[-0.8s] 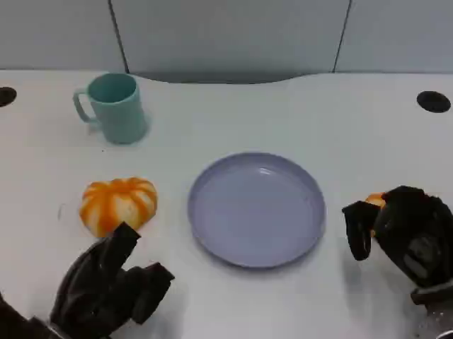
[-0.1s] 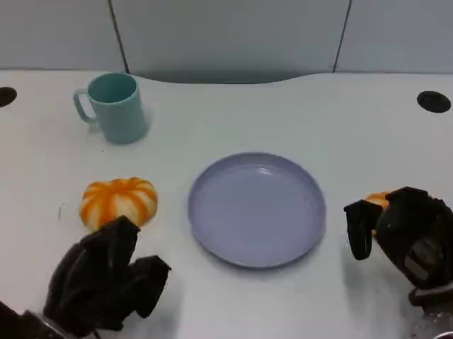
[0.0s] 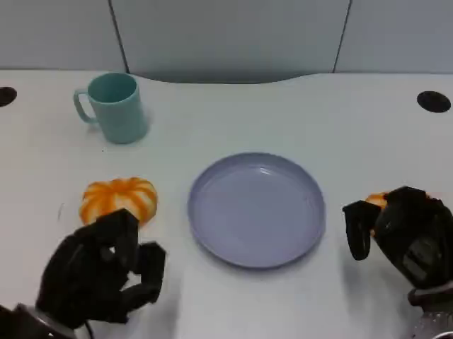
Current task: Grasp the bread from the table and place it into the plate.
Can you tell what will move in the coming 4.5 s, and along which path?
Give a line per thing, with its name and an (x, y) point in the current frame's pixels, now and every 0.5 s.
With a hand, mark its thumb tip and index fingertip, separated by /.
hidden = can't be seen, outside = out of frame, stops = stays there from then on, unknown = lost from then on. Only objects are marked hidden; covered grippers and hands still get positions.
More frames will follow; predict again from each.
orange striped bread roll: (118, 207) (118, 207) (118, 207) (122, 205) (144, 178) (190, 101) (232, 165) (249, 178) (263, 189) (263, 189)
left black robot hand: (151, 297)/(127, 260) (128, 235)/(107, 162) (117, 205)/(101, 131) (125, 216)/(117, 178) (139, 198)/(147, 162) (178, 136)/(191, 89) (215, 196)/(236, 147) (208, 180)/(233, 130) (203, 166)/(220, 119) (210, 161)/(176, 125)
right black robot hand: (360, 258)/(379, 227) (352, 252)/(371, 222) (349, 249)/(369, 221) (350, 249)/(372, 221) (348, 245)/(372, 216) (342, 242)/(367, 213) (334, 242)/(358, 215) (327, 242)/(349, 214) (321, 243)/(341, 215) (319, 248)/(338, 220)

